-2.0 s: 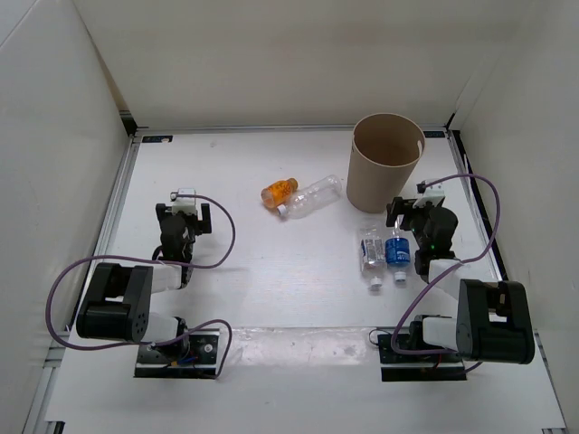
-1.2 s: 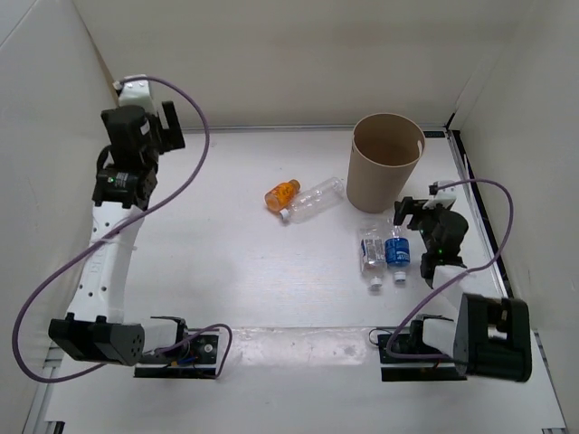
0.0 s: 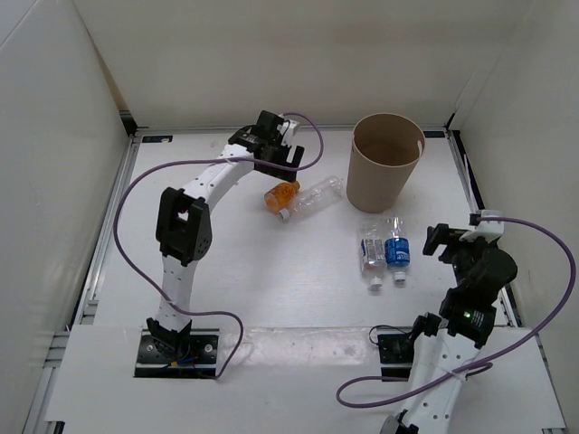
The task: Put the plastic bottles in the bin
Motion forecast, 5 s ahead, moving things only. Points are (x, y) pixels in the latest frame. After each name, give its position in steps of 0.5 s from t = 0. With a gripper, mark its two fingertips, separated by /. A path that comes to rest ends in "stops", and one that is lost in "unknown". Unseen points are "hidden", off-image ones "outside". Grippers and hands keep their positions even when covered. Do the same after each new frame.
orange bottle: (282, 194) (282, 194) (281, 196) (294, 140) (327, 68) (394, 116) (387, 131) hidden hidden hidden hidden
robot's left gripper: (269, 172)/(294, 180) (270, 179)/(294, 186) (273, 193)/(291, 198) (267, 129)/(288, 132) (316, 65)/(337, 66) (378, 118)/(398, 122) (372, 134)/(392, 136) (352, 115)/(380, 125) (274, 114)/(304, 128) (279, 189)/(303, 200) (294, 184)/(317, 195)
robot's right gripper: (431, 226)/(465, 229) (431, 228)/(465, 232) (440, 224)/(472, 231) (441, 222)/(474, 230) (436, 223)/(467, 230) (429, 223)/(461, 229) (427, 222)/(458, 228) (426, 221)/(457, 228) (414, 233)/(445, 231) (420, 257)/(454, 245) (424, 274)/(459, 263)

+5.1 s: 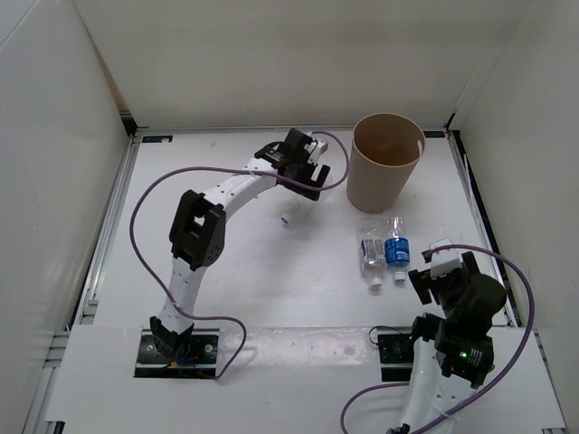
clear unlabelled bottle: (306, 197) (305, 197) (300, 194) (303, 98) (342, 54) (382, 101) (381, 132) (373, 156) (376, 153) (382, 162) (387, 166)
robot's left gripper: (294, 187)/(317, 198) (296, 193)/(319, 202) (290, 199)/(307, 202) (293, 106)/(313, 107) (341, 61)/(359, 57) (378, 106)/(397, 105) (366, 120)/(393, 121) (327, 121)/(357, 130) (227, 183)/(258, 189) (199, 219)/(231, 222) (200, 221)/(231, 224)
robot's right gripper: (425, 274)/(459, 263) (430, 271)/(466, 262) (439, 256)/(475, 249) (438, 247)/(474, 241) (437, 243)/(474, 240) (430, 244)/(466, 241) (426, 243)/(461, 240) (426, 233)/(461, 231) (392, 237)/(419, 231) (393, 242)/(419, 245) (395, 235)/(421, 239)

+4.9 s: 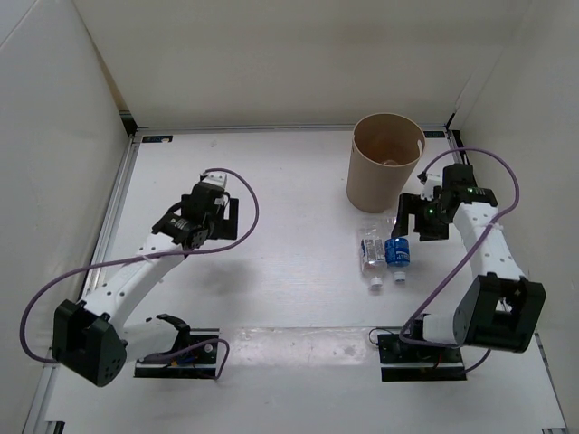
blue-label bottle: (396, 249) (396, 249) (398, 249) (404, 249) (419, 250) (441, 255) hidden hidden (467, 264) (461, 226) (454, 131)
robot's left gripper: (200, 225)/(230, 227) (200, 217)/(230, 218) (198, 217)/(229, 218) (194, 222)/(225, 222) (192, 222)/(223, 222) (203, 220)/(233, 221) (205, 218)/(235, 219) (204, 223)/(234, 224) (204, 225)/(235, 225) (206, 225)/(236, 224) (211, 222)/(241, 221)
robot's right gripper: (393, 235)/(419, 238) (393, 234)/(418, 238) (393, 235)/(416, 239) (393, 239)/(411, 242) (405, 241)/(422, 246) (445, 214)/(445, 214) (469, 221)/(497, 235) (466, 264)/(496, 272) (457, 274)/(478, 279) (446, 215)/(466, 219) (446, 107)/(467, 112)

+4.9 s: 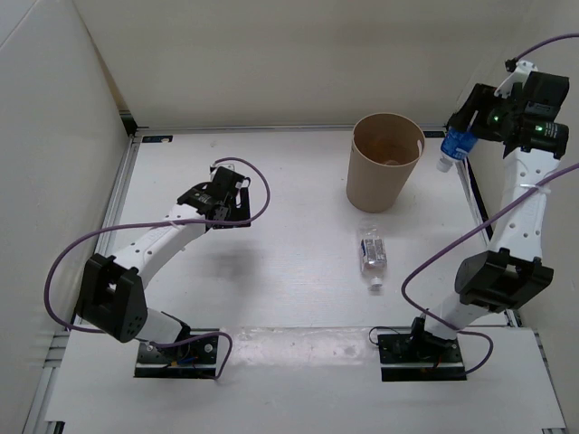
blue-label bottle: (462, 137) (408, 103) (393, 119) (386, 147) stops
clear bottle with white and dark label: (372, 256) (372, 256) (372, 256) (372, 256) (372, 256) (372, 256) (372, 256) (371, 256) (355, 261) (342, 267) (340, 270)
robot's left gripper: (211, 223)/(241, 221) (211, 219)/(241, 219) (207, 219)/(238, 217) (205, 220)/(236, 219) (194, 227)/(225, 226) (189, 237)/(221, 237) (189, 242)/(220, 243) stops
robot's right gripper: (450, 121)/(472, 126) (393, 89)/(412, 88) (379, 97)/(405, 93) (374, 120)/(402, 109) (352, 242)/(365, 218) (363, 253)/(381, 238) (372, 259)/(393, 245) (359, 254)/(379, 242) (360, 258)/(380, 246) (341, 276)/(345, 261) (345, 278)/(347, 254)

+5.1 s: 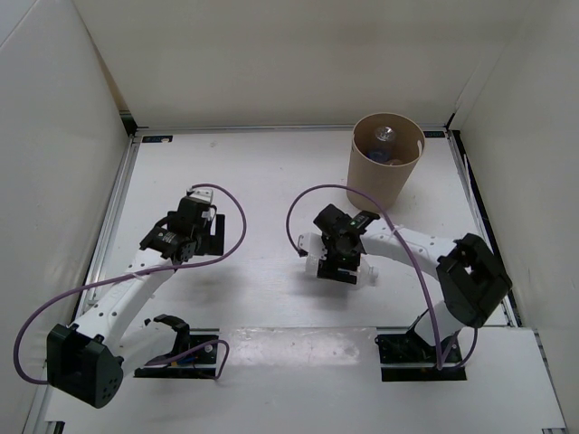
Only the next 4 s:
blue-label bottle: (382, 146) (382, 146) (382, 146) (382, 146) (382, 147) (391, 151) stops
clear bottle with white and dark label: (340, 270) (339, 262) (312, 229) (361, 139) (388, 103) (378, 139) stops
robot's left gripper: (185, 243)/(216, 245) (182, 245)/(213, 247) (180, 239)/(212, 239) (191, 226)/(221, 227) (191, 228)/(221, 228) (193, 229)/(223, 229) (192, 229)/(223, 228) (178, 209)/(210, 207) (138, 200)/(169, 185)
robot's right gripper: (346, 280)/(348, 253) (339, 273)/(339, 255) (311, 239)/(314, 220) (332, 100)/(353, 84) (376, 104)/(398, 97) (377, 110)/(408, 101) (421, 114)/(457, 114) (442, 196)/(477, 204) (448, 219)/(482, 230)

